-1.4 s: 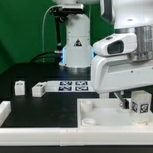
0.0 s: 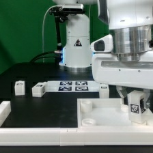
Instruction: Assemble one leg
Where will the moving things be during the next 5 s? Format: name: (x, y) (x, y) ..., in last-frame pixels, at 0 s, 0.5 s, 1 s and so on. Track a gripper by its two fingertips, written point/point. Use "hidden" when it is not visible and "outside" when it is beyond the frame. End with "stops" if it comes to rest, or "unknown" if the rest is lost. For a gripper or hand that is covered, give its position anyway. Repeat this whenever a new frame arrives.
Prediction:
white table leg with markers: (137, 107) (139, 108) (140, 109) (141, 109) (140, 108) (140, 108) (137, 108) (137, 108) (138, 108) stops
gripper: (130, 105)/(142, 107) (135, 104)/(140, 108) (136, 102)/(141, 109) (132, 102)/outside (127, 105)/outside (119, 108)/(148, 104) (127, 107)/(141, 106) (132, 104)/(145, 106) (135, 104)/(144, 107) (134, 104)/(145, 108) (127, 104)/outside

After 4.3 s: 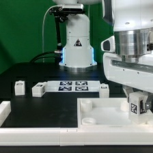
gripper: (135, 104)/(144, 107) (130, 103)/(150, 109) (124, 105)/outside (124, 108)/(150, 103) (131, 107)/(144, 105) (132, 104)/(146, 105) (136, 103)/(145, 106) (133, 101)/(151, 108) (127, 103)/outside (126, 105)/outside (129, 106)/(148, 103)

